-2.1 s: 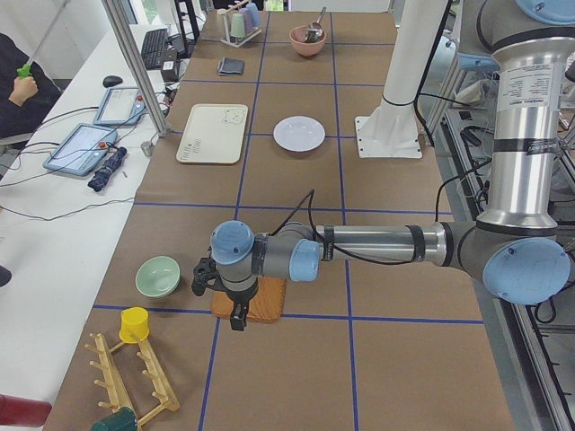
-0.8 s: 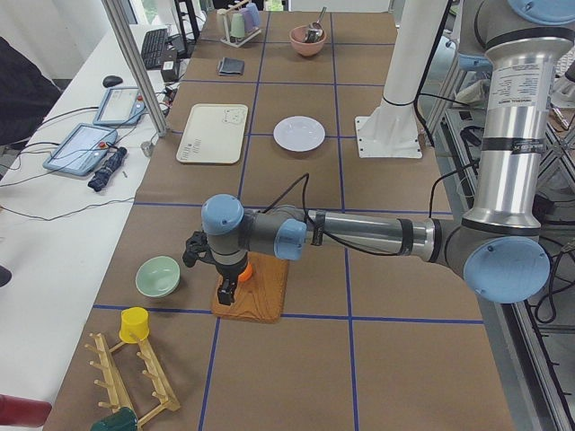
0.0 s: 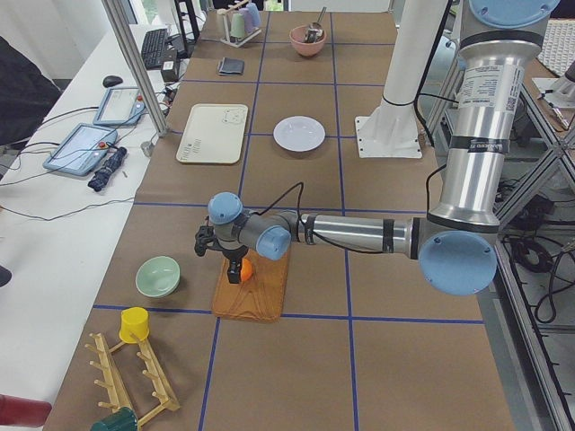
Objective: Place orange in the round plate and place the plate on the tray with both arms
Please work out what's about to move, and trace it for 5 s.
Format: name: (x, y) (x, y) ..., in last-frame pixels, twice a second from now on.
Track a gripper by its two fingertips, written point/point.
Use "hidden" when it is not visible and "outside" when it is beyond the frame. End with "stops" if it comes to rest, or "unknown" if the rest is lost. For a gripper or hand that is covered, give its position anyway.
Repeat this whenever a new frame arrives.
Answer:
orange: (243, 269) (243, 269) (241, 265) (238, 256) (244, 231) (267, 172) (289, 129) (293, 130) (296, 131) stops
robot's left gripper: (238, 280)/(243, 255) (236, 280)/(241, 255) (239, 279)/(244, 256) (243, 279)/(247, 258) (233, 240)/(236, 223) (264, 165)/(262, 152) (297, 137)/(294, 125) (304, 138)/(301, 127) (302, 137)/(299, 126) (301, 139)/(298, 129) (300, 142)/(296, 128)

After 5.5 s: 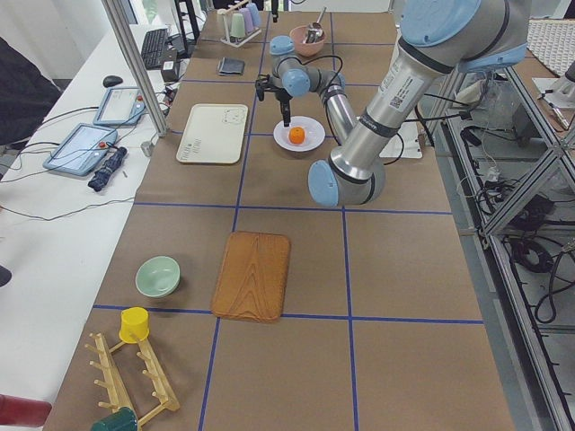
white round plate: (299, 134) (299, 134) (299, 134) (299, 134) (299, 134) (299, 134) (299, 134) (297, 137) (281, 135) (256, 132) (231, 128)
robot's left gripper: (287, 128)/(284, 112) (252, 142)/(251, 125) (225, 169)/(226, 150) (218, 175)/(219, 157) (214, 180)/(215, 162) (215, 183)/(215, 165) (216, 185)/(216, 167) (216, 185)/(216, 166) (216, 185)/(216, 166) (217, 188)/(217, 169) (218, 191)/(217, 172)
robot's right gripper: (276, 21)/(277, 17) (269, 57)/(273, 53) (277, 90)/(283, 90) (287, 101)/(292, 104) (297, 112)/(301, 116) (299, 118)/(303, 122) (298, 121)/(303, 124) (297, 123)/(302, 126) (295, 127)/(296, 127) (279, 118)/(280, 119) (242, 110)/(243, 111)

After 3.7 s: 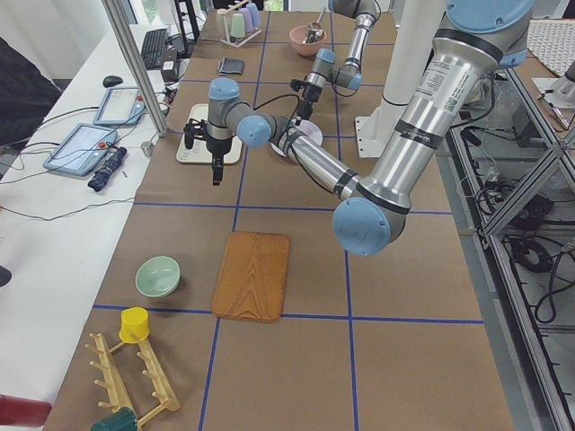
white round plate: (296, 137) (272, 134) (247, 130) (222, 127) (218, 127) stops
robot's left gripper: (216, 185)/(216, 166) (216, 185)/(216, 167) (217, 189)/(217, 170) (219, 193)/(218, 174) (220, 196)/(219, 177) (220, 197)/(220, 178) (219, 198)/(219, 178) (217, 239)/(224, 215) (235, 295)/(243, 266) (252, 313)/(257, 281) (253, 316)/(258, 284)
robot's right gripper: (297, 125)/(300, 127) (292, 125)/(293, 126) (267, 113)/(268, 114) (234, 112)/(235, 113) (226, 119)/(228, 119) (230, 106)/(237, 102) (249, 66)/(254, 56) (267, 27)/(267, 16) (283, 8)/outside (288, 5)/outside (288, 4)/outside

